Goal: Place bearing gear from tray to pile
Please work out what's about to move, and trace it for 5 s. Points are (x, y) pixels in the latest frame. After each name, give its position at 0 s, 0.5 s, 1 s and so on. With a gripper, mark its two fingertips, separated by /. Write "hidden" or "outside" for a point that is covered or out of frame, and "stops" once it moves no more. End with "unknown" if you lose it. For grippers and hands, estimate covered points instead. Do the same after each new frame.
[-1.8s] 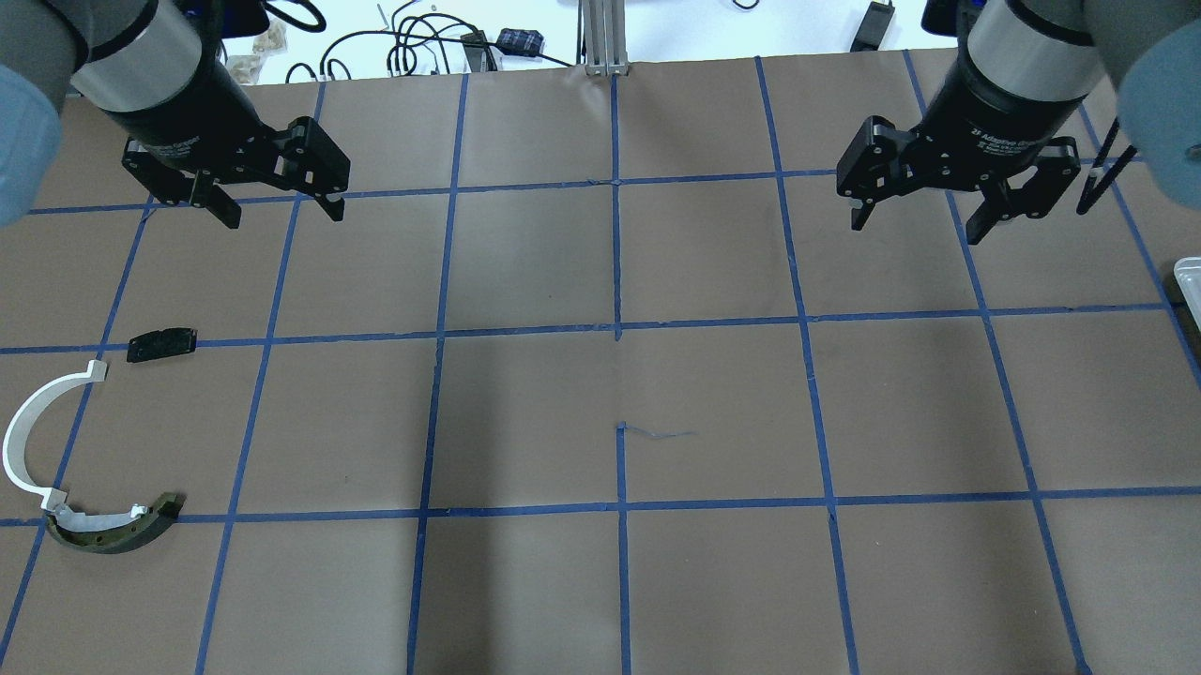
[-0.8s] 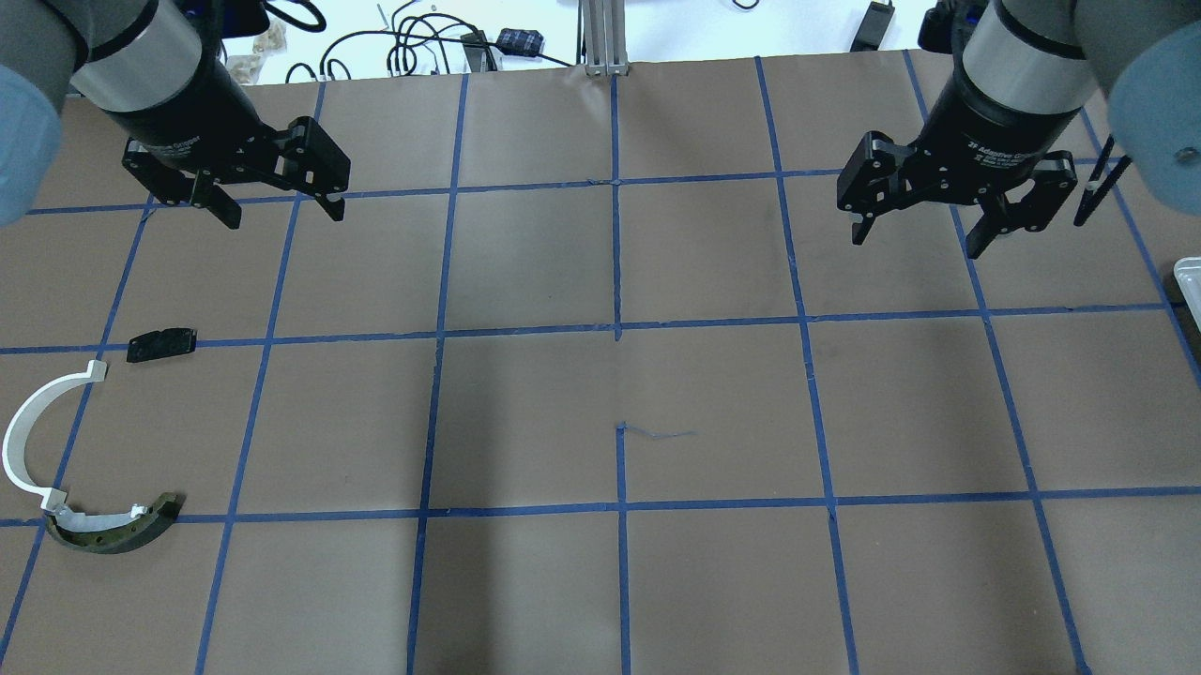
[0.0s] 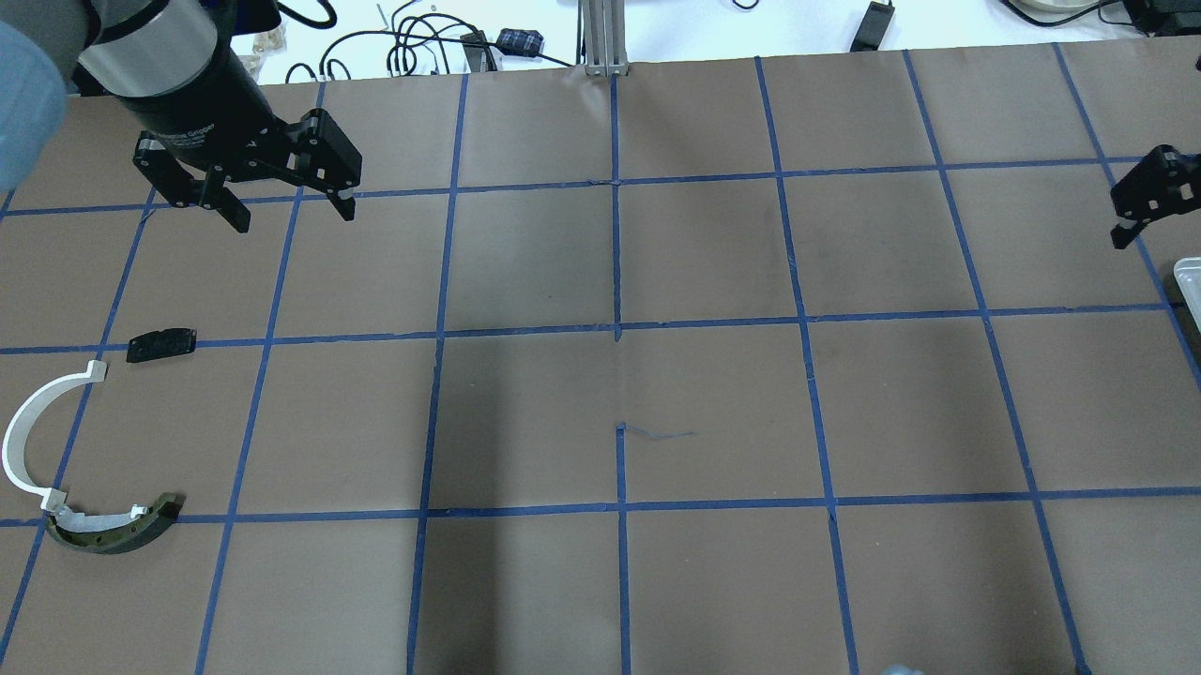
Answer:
robot's right gripper: (1176, 240)/outside outside outside outside outside outside outside outside outside outside (1132, 251)/(1151, 251)

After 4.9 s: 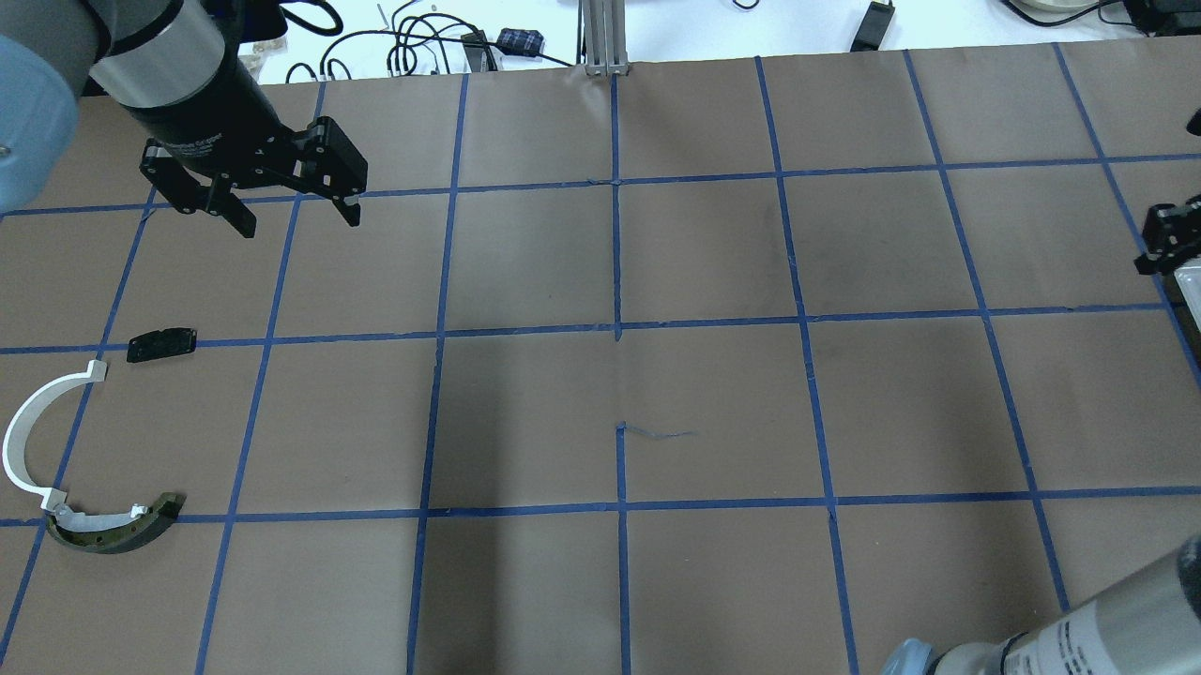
small black bearing gear: (1145, 264) (856, 227) (654, 288) (544, 355) (533, 373) stops
robot's left gripper: (257, 229)/(352, 218) (257, 229)/(353, 218) (256, 228)/(351, 217) (255, 228)/(351, 217) (255, 231)/(351, 220) (337, 245)/(424, 229) (464, 317)/(538, 304) (482, 330)/(550, 329) (486, 348)/(551, 350) (489, 358)/(554, 359) (499, 369)/(550, 370)
robot's right gripper: (1161, 260)/(1180, 260) (850, 220)/(868, 226) (615, 286)/(630, 294) (538, 363)/(554, 371) (544, 350)/(598, 378) (761, 251)/(832, 272) (1056, 246)/(1134, 256) outside outside outside outside

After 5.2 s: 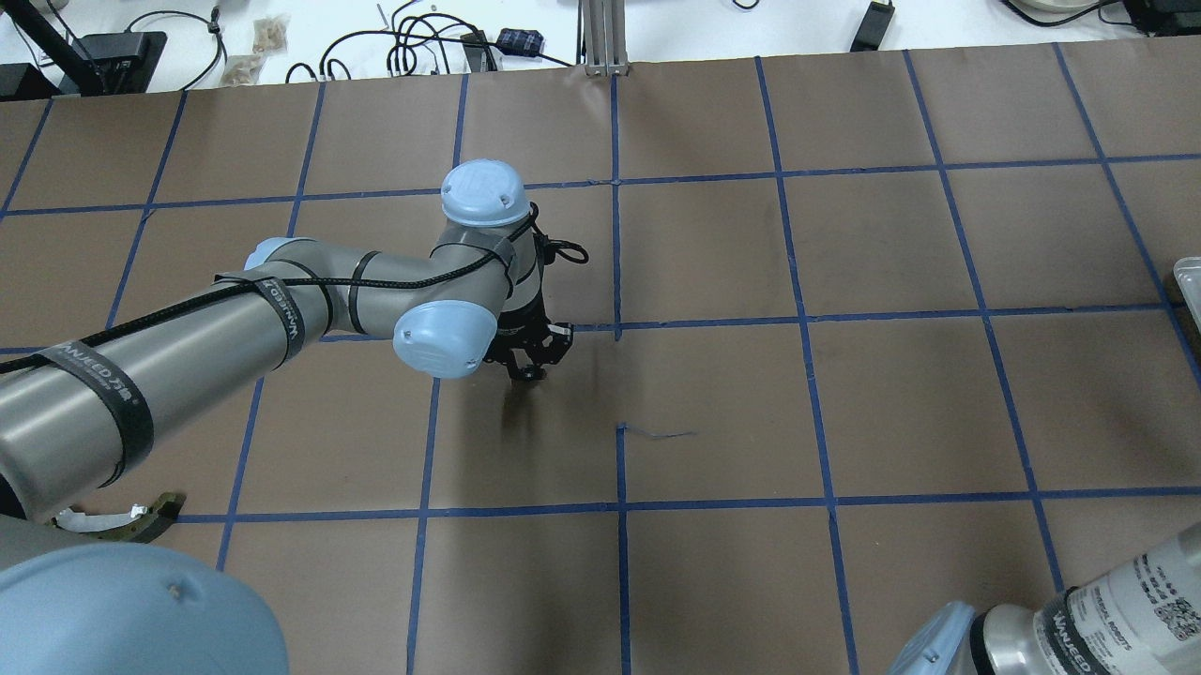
small black bearing gear: (533, 373) (477, 336) (274, 299) (151, 327) (158, 367) (163, 373) (163, 373) (163, 373) (163, 373) (163, 373) hidden
small black bearing gear: hidden hidden hidden hidden (947, 256) (767, 263) (600, 325) (588, 346) (576, 366) (567, 383) (567, 383)
robot's left gripper: (512, 371)/(540, 371) (490, 330)/(507, 331) (263, 298)/(279, 301) (150, 345)/(165, 347) (148, 366)/(164, 368) (106, 330)/(152, 338) (124, 285)/(182, 294) (222, 260)/(285, 265) (382, 271)/(448, 269) (501, 329)/(563, 324) (533, 362)/(592, 357)
robot's right gripper: outside outside outside (1180, 277)/outside (892, 245)/(910, 254) (670, 286)/(684, 297) (573, 358)/(585, 369) (591, 358)/(618, 381) (703, 254)/(766, 293) (890, 235)/(981, 260) (923, 244)/(1026, 258)

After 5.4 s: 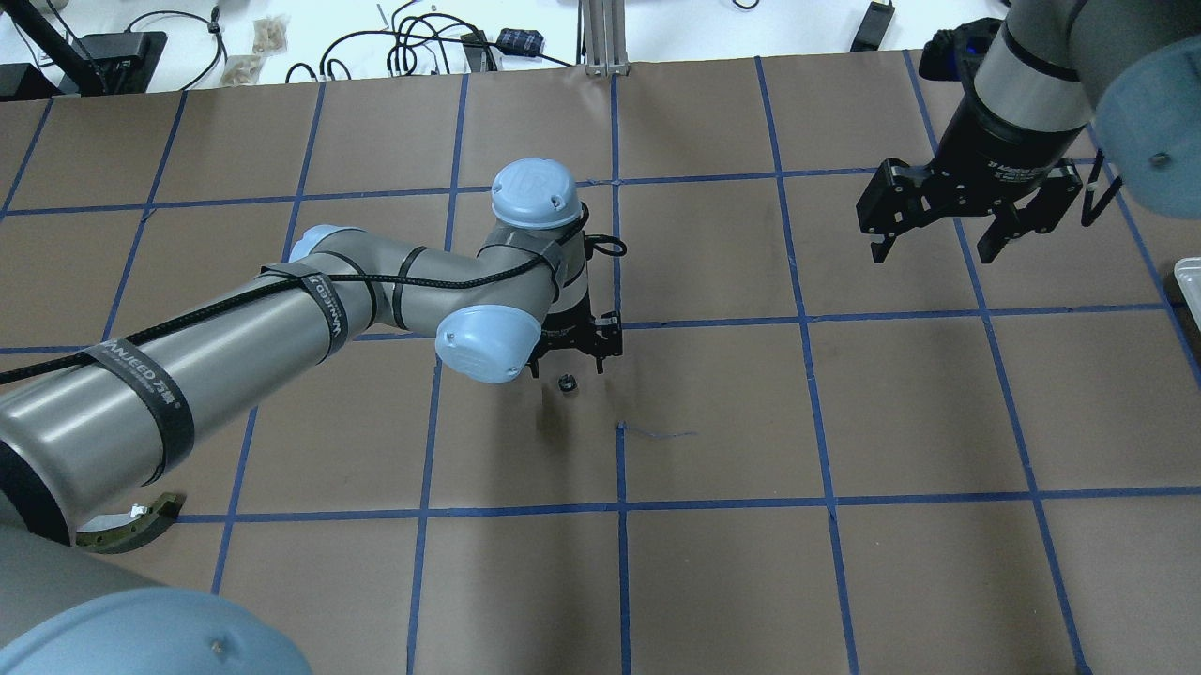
small black bearing gear: (567, 383) (566, 381) (552, 376) (392, 335) (237, 306) (183, 334) (184, 355) (186, 362) (184, 366) hidden hidden
robot's left gripper: (538, 370)/(597, 365) (541, 376)/(594, 373) (549, 359)/(565, 359) (424, 289)/(440, 290) (234, 299)/(249, 301) (169, 337)/(183, 338) (182, 349)/(196, 349) (185, 356)/(198, 356) (182, 360)/(196, 361) (163, 352)/(199, 354) (157, 348)/(207, 349)
robot's right gripper: (884, 255)/(984, 254) (875, 265)/(974, 259) (877, 273)/(975, 267) (875, 273)/(973, 268) (872, 273)/(970, 268) (871, 281)/(968, 276) (873, 283)/(971, 277) (873, 280)/(971, 274) (873, 278)/(971, 272) (871, 280)/(968, 274) (870, 262)/(968, 256)

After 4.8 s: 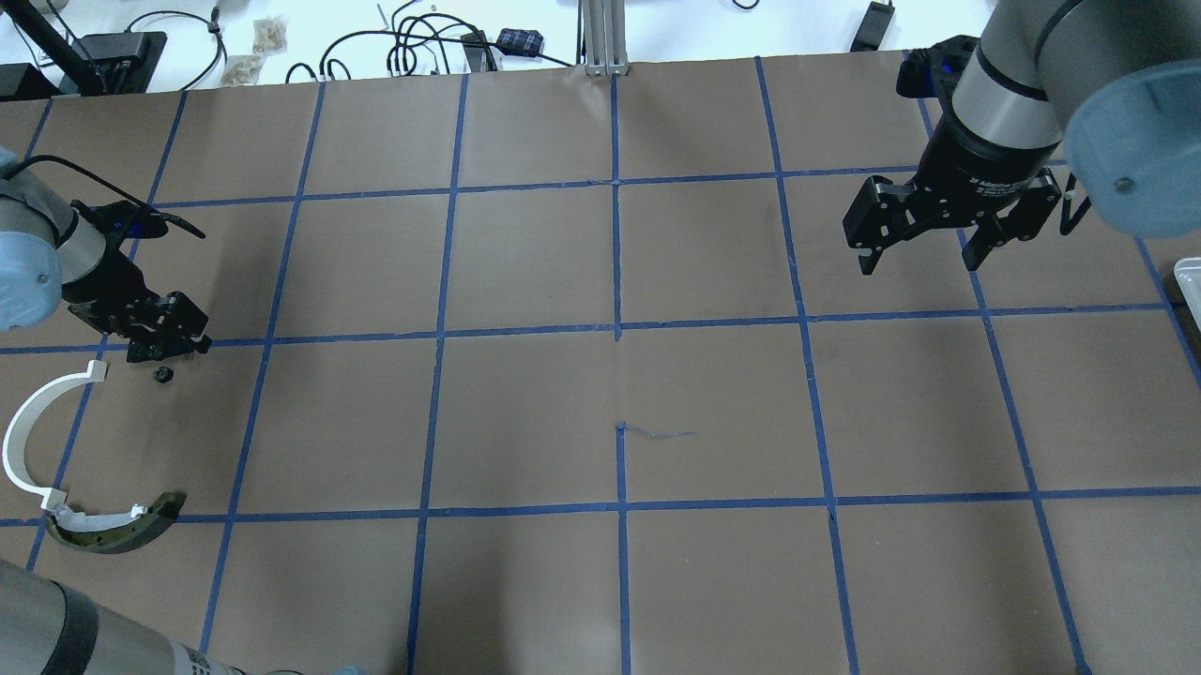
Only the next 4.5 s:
robot's left gripper: (155, 345)/(206, 346) (162, 359)/(212, 358) (169, 376)/(226, 371) (181, 378)/(222, 374) (169, 342)/(227, 339) (240, 264)/(312, 264) (267, 176)/(361, 175) (226, 202)/(325, 197) (225, 211)/(324, 205) (217, 209)/(318, 204)
robot's right gripper: (871, 268)/(968, 262) (870, 264)/(966, 258) (868, 275)/(964, 269) (866, 284)/(961, 278) (865, 261)/(959, 256) (865, 250)/(961, 245) (842, 259)/(943, 264) (849, 267)/(954, 275) (853, 268)/(960, 276) (879, 303)/(991, 309)

